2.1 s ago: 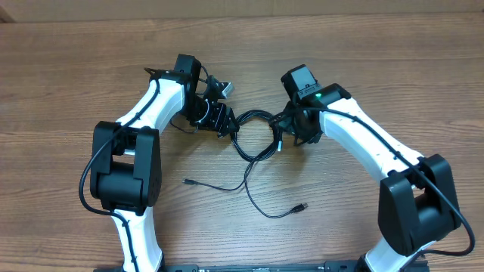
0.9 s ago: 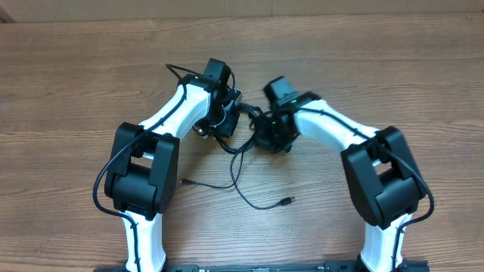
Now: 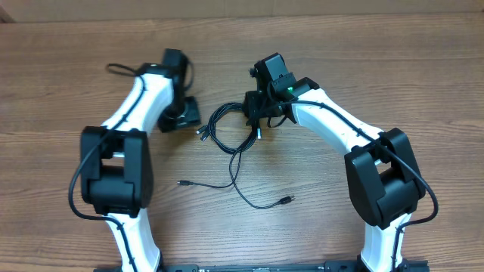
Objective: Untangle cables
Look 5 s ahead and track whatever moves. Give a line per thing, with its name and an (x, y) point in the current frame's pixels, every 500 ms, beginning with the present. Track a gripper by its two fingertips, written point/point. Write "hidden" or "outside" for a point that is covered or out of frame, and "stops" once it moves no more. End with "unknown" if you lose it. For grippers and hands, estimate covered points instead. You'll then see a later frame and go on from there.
tangled black cables: (232, 145) (230, 143) (236, 134) (232, 132) (224, 136) (225, 135) stops
robot's left gripper: (175, 130)/(194, 124) (165, 134)/(188, 124) (165, 134)/(188, 124) (168, 132)/(191, 122) (198, 124)/(214, 119) (214, 135)/(226, 133) (200, 112)/(208, 111) (219, 132)/(225, 131) (220, 133)/(225, 133) (222, 138)/(233, 136) (215, 143)/(230, 141)
robot's right gripper: (244, 107)/(255, 106) (245, 108)/(247, 108) (283, 128)/(283, 128) (250, 154)/(250, 154) (251, 148)/(254, 150) (254, 150)/(267, 159) (262, 147)/(275, 156) (265, 148)/(272, 154) (257, 151)/(262, 156) (260, 152)/(260, 152) (260, 152)/(260, 152)

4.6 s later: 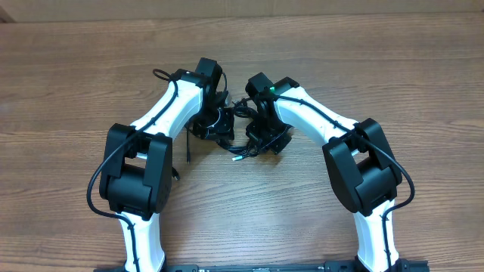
tangled black cables: (226, 133) (225, 132) (229, 130) (232, 136) (228, 138) (224, 140) (222, 140) (220, 140) (216, 141) stops
robot's left gripper: (221, 139)/(233, 138) (217, 143)/(228, 142) (223, 141)/(223, 141) (220, 142)/(220, 142) (211, 144)/(216, 143) (214, 145)/(219, 144) (209, 158)/(219, 155) (210, 172)/(215, 170) (199, 167)/(208, 163) (196, 173)/(208, 164) (204, 171)/(211, 164)
robot's right gripper: (260, 152)/(260, 152) (260, 152)/(260, 152) (263, 148)/(263, 148) (283, 142)/(283, 142) (279, 143)/(280, 143) (257, 139)/(261, 140) (253, 143)/(253, 143) (243, 149)/(244, 149) (244, 140)/(253, 143) (244, 145)/(252, 146) (249, 145)/(249, 145)

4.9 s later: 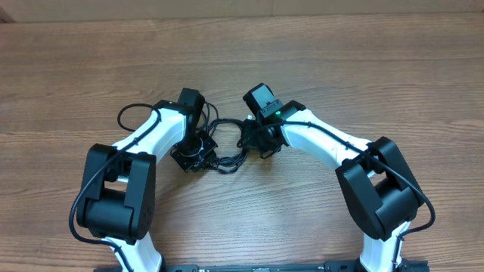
tangled black cables: (216, 141) (216, 143) (217, 145) (221, 146) (225, 147) (228, 148) stops
robot's left gripper: (204, 170)/(210, 164) (208, 170)/(208, 170) (214, 171)/(214, 171) (230, 167)/(230, 167) (239, 165)/(239, 165) (244, 164)/(247, 161) (245, 161)/(247, 160) (223, 163)/(225, 161) (227, 164)/(245, 158) (240, 164)/(244, 163) (242, 160)/(242, 160)
robot's right gripper: (249, 145)/(249, 145) (248, 147)/(248, 147) (248, 148)/(248, 148) (249, 148)/(249, 148) (248, 149)/(248, 149) (248, 152)/(248, 152) (265, 153)/(269, 155) (265, 158)/(271, 160) (269, 169)/(275, 172) (269, 171)/(276, 175) (259, 169)/(268, 177)

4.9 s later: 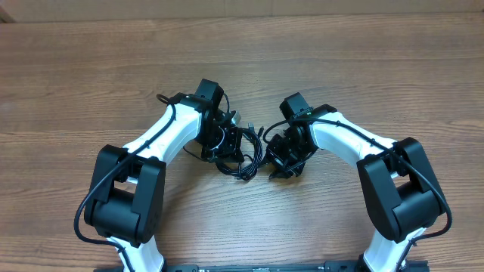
tangled black cables: (231, 149) (231, 149) (231, 149) (231, 149) (231, 149) (232, 150) (234, 149) (238, 148) (245, 147) (246, 146) (241, 145)
robot's left gripper: (242, 160)/(242, 160) (240, 161)/(244, 160) (238, 161)/(242, 160) (241, 161)/(241, 161) (246, 161)/(246, 161) (246, 161)/(246, 161) (249, 159)/(249, 159) (247, 160)/(247, 160) (241, 163)/(241, 163) (235, 164)/(242, 163) (247, 163)/(254, 161)
robot's right gripper: (260, 169)/(269, 176) (253, 171)/(261, 179) (252, 173)/(258, 179) (252, 173)/(258, 180) (253, 173)/(257, 177) (254, 172)/(258, 177) (257, 175)/(257, 175) (267, 174)/(267, 174) (275, 175)/(275, 175) (284, 168)/(284, 168) (268, 163)/(268, 163)

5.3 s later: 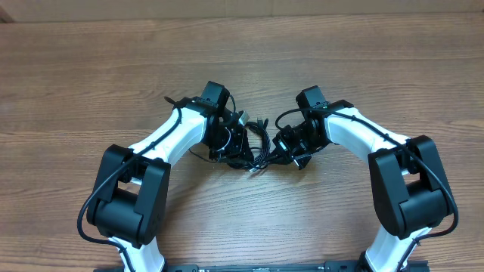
robot's left gripper: (250, 160)/(253, 159) (251, 159)/(251, 159) (243, 160)/(243, 160) (252, 154)/(252, 154) (244, 133)/(244, 133) (234, 119)/(234, 119) (269, 107)/(270, 107) (264, 118)/(289, 116) (233, 115)/(250, 113) (212, 132)/(219, 131) (209, 129)/(218, 126)
robot's right gripper: (267, 162)/(267, 162) (261, 149)/(261, 149) (278, 149)/(278, 149) (294, 161)/(294, 161) (295, 157)/(298, 158) (295, 155)/(298, 158) (303, 159)/(307, 161) (315, 159)/(327, 167) (316, 158)/(327, 167) (315, 158)/(328, 167) (280, 136)/(300, 144)

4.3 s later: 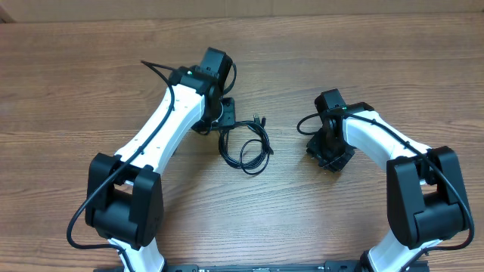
robot's left gripper: (214, 126)/(230, 124) (212, 130)/(218, 128) (195, 130)/(206, 126) (178, 135)/(199, 128) (172, 136)/(205, 125) stops
robot's right gripper: (316, 158)/(327, 167) (305, 156)/(313, 160) (268, 134)/(290, 146) (248, 136)/(269, 153) (251, 135)/(264, 146) (250, 137)/(266, 151) (240, 141)/(254, 154) (234, 139)/(250, 153) (244, 141)/(248, 144) (246, 142)/(247, 143) (240, 145)/(245, 149)

